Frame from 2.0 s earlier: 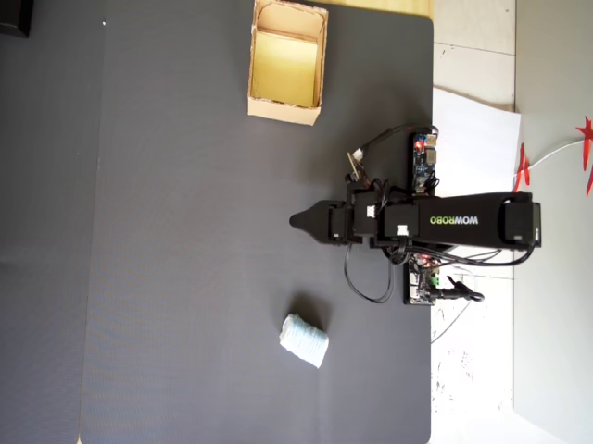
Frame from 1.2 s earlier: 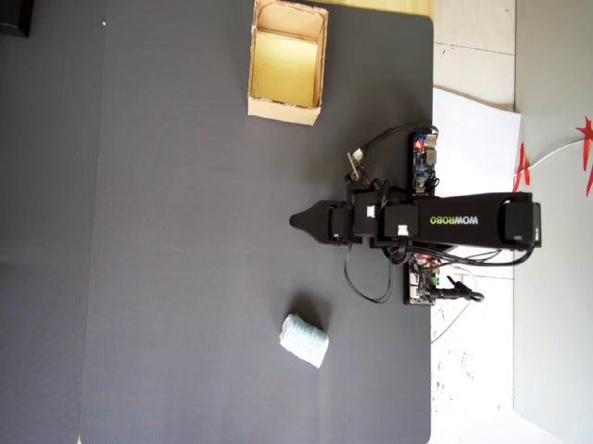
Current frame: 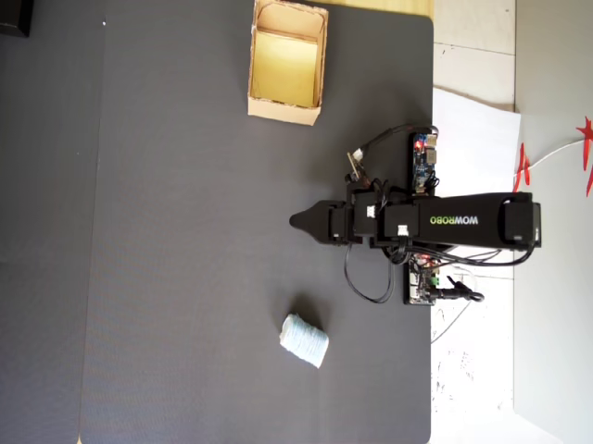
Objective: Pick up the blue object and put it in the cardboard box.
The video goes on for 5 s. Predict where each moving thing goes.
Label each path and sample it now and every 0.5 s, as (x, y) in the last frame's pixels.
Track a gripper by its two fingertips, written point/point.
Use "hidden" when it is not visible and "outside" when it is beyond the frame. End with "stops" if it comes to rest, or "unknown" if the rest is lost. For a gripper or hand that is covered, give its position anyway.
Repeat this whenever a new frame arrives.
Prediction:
black robot gripper: (291, 221)/(296, 222) (291, 224)/(295, 225) (290, 227)/(295, 228) (291, 238)/(296, 238) (297, 278)/(302, 277) (308, 302)/(311, 299) (313, 323)/(318, 316) (302, 347)/(323, 315) (305, 355)/(328, 320) (301, 363)/(316, 331) (290, 355)/(308, 328)

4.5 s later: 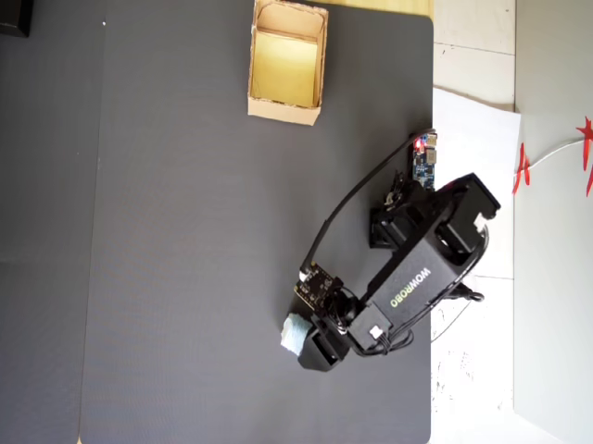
light blue thread spool: (306, 340) (299, 334) (293, 327) (287, 281) (281, 207) (277, 138) (279, 82) (280, 37) stops
black robot gripper: (301, 363)/(316, 331) (290, 355)/(308, 328) (280, 347)/(301, 325) (272, 293)/(294, 283) (267, 207)/(288, 215) (265, 128)/(284, 153) (277, 72)/(289, 111) (285, 33)/(292, 82) (274, 57)/(283, 102) (276, 109)/(287, 144) (282, 167)/(296, 190)

